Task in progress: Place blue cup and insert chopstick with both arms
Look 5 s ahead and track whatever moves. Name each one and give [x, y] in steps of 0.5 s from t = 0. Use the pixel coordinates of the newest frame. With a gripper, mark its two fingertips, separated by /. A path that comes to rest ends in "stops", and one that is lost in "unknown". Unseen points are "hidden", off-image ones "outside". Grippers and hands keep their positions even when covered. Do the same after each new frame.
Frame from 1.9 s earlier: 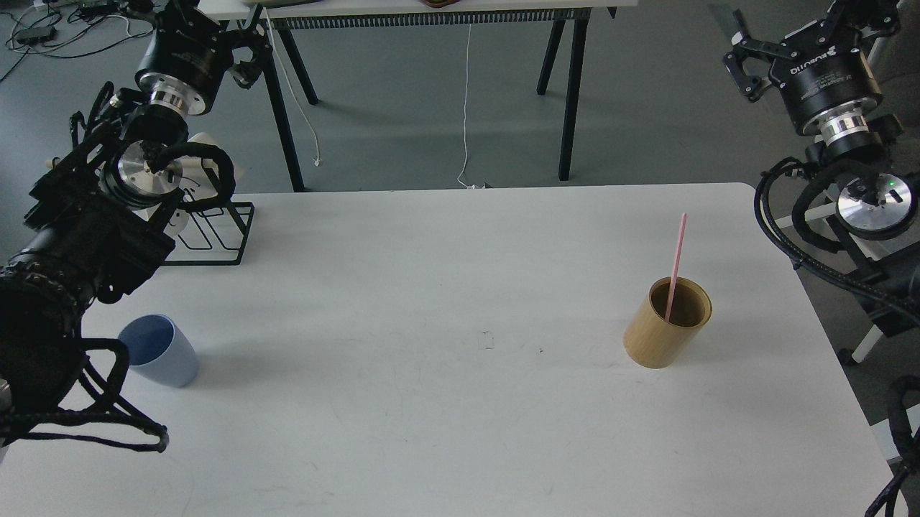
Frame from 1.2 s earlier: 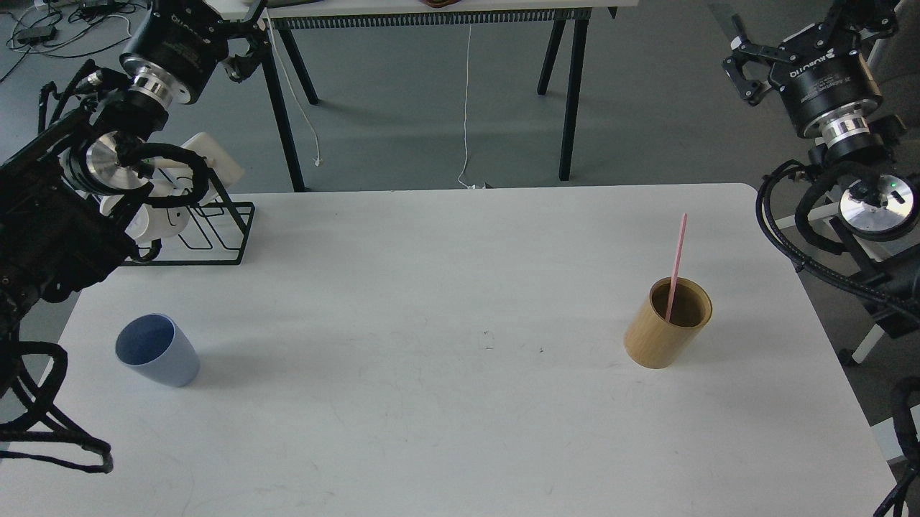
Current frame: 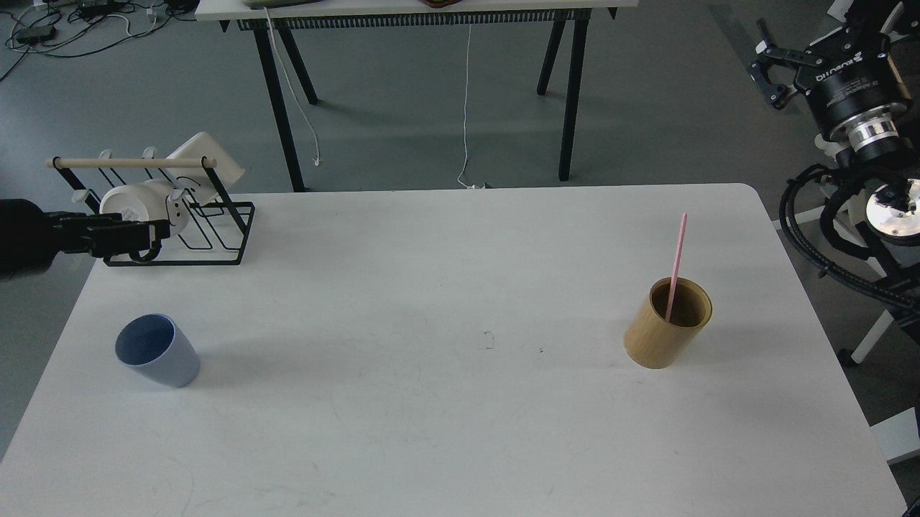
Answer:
blue cup: [158, 350] [158, 350] [158, 350] [167, 344] [224, 306] [385, 263] [483, 317] [481, 337] [479, 347] stops
robot's left gripper: [166, 225]/[120, 218] [128, 303]/[82, 291] [136, 327]/[115, 322] [144, 331]/[142, 330] [187, 275]/[186, 275] [378, 227]/[377, 227] [491, 288]/[491, 287] [483, 316]/[481, 310] [478, 318]/[474, 310] [489, 294]/[471, 266] [469, 17]/[439, 53]
robot's right gripper: outside/[766, 18] outside/[761, 22] outside/[760, 21] outside/[762, 19] outside outside outside outside outside outside outside

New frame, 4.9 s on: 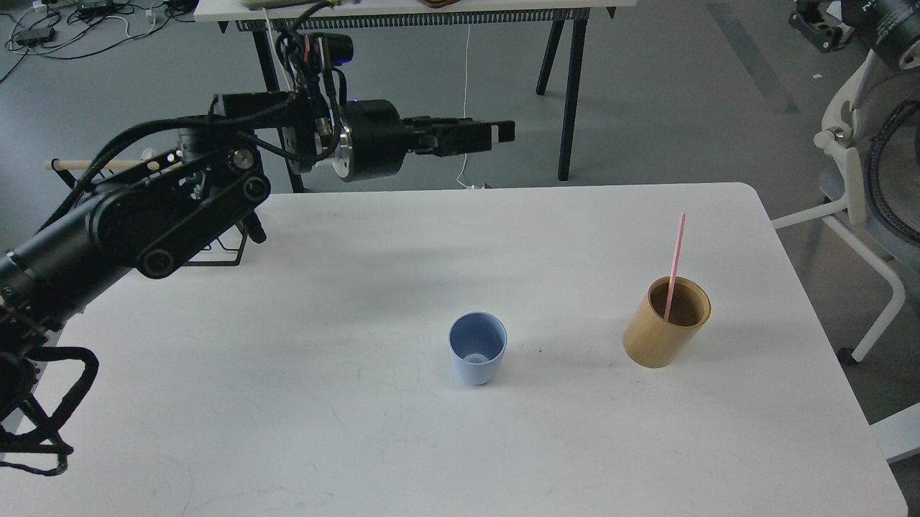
pink chopstick: [673, 283] [673, 283] [673, 283] [673, 283] [676, 281] [683, 274] [691, 266] [689, 152] [561, 172] [517, 232] [491, 268]
robot's left gripper: [505, 96]/[463, 102] outside outside/[238, 1] stops
robot's right gripper: outside outside/[767, 45] [695, 166]/[737, 169] [652, 233]/[679, 232] [650, 249]/[662, 246] [654, 247]/[658, 247] [682, 231]/[683, 231] [737, 87]/[738, 87] [562, 117]/[563, 117] [502, 207]/[502, 206] [477, 222]/[479, 221]

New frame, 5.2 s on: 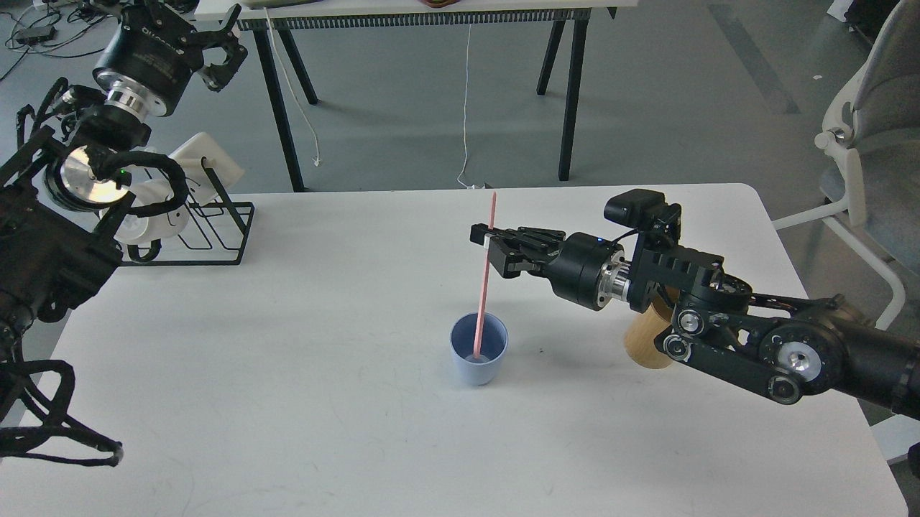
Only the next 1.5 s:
pink chopstick: [484, 276] [484, 310] [475, 309] [471, 309]
robot's right gripper: [473, 233]/[478, 232] [470, 257]/[486, 251] [500, 104]/[538, 107] outside/[634, 25]

